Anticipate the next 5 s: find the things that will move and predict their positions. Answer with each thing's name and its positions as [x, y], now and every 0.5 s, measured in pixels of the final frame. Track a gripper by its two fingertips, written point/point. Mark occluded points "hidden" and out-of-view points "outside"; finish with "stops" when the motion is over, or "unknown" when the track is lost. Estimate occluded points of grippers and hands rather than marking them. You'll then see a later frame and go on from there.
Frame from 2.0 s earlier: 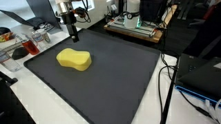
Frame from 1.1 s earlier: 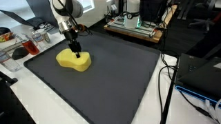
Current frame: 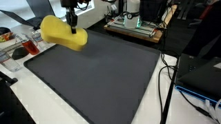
yellow sponge: [64, 33] hidden hidden hidden hidden [88, 64] stops
gripper: [74, 33]/[74, 33] outside outside outside outside outside outside outside [61, 1]/[80, 11] [63, 10]/[81, 19] [65, 10]/[84, 21]

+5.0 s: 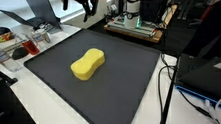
gripper: [65, 10]/[84, 21] [76, 20]/[96, 32] [89, 34]/[109, 43] [98, 40]/[116, 46] [101, 40]/[117, 45] [99, 37]/[113, 41] [99, 35]/[110, 38] [96, 33]/[106, 36] [89, 32]/[99, 33] [78, 31]/[88, 30] [69, 33]/[79, 32]

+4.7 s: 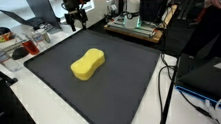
gripper: [75, 31]/[85, 30] [67, 35]/[76, 33] [59, 42]/[70, 39] [52, 46]/[65, 43] [45, 47]/[62, 44] [50, 55]/[69, 49] [65, 64]/[81, 53] [79, 64]/[96, 55] [86, 56]/[105, 52] [89, 46]/[105, 47] [87, 43]/[100, 46]

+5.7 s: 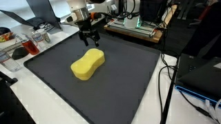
yellow sponge: [88, 64] [88, 64] [88, 65] [89, 66] [91, 56] [91, 46] [88, 39] [86, 32] [84, 30] [87, 33] [112, 43]
gripper: [88, 46]/[97, 47] [89, 48]/[97, 48] [92, 54]/[97, 53] [95, 56]/[98, 55] [97, 45]/[97, 45] [96, 28]/[97, 29] [93, 21]/[94, 21] [97, 20]/[97, 21] [95, 15]/[95, 17] [94, 12]/[98, 20] [93, 8]/[102, 23]

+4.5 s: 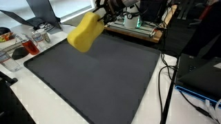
yellow sponge: [86, 32] [110, 42] [117, 50] stops
gripper: [94, 12]/[98, 20] [93, 8]/[102, 23] [96, 12]/[105, 26] [103, 18]/[116, 28] [114, 23]/[129, 28] [118, 35]/[134, 39] [122, 39]/[137, 43] [127, 36]/[142, 38] [131, 30]/[146, 29] [129, 24]/[144, 21] [120, 19]/[134, 15]

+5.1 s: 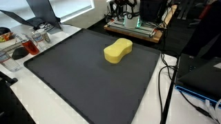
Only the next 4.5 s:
gripper: [118, 18]/[132, 15] [107, 18]/[118, 14] [100, 22]/[109, 17] [92, 29]/[101, 25] [82, 36]/[91, 32] [78, 40]/[89, 34] [79, 45]/[91, 38] [86, 50]/[98, 41] [96, 55]/[105, 44] [105, 58]/[115, 46]

